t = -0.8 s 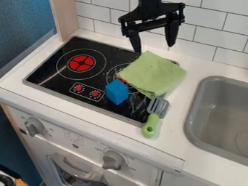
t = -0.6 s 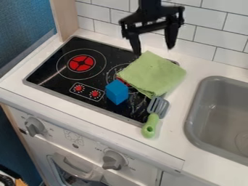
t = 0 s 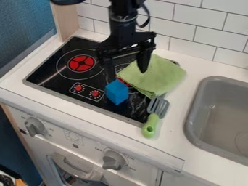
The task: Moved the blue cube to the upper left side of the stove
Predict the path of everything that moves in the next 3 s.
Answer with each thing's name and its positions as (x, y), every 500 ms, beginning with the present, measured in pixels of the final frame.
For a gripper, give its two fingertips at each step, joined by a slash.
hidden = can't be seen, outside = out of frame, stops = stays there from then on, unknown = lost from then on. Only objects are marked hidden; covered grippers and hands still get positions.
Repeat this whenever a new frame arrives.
blue cube: (117, 92) (117, 92) (114, 90) (106, 78) (95, 43) (89, 43) (85, 43)
black robot gripper: (112, 82)/(143, 73) (106, 96)/(133, 87) (105, 98)/(127, 89) (98, 87)/(117, 77) (88, 52)/(103, 43) (83, 51)/(96, 42) (80, 51)/(91, 42)

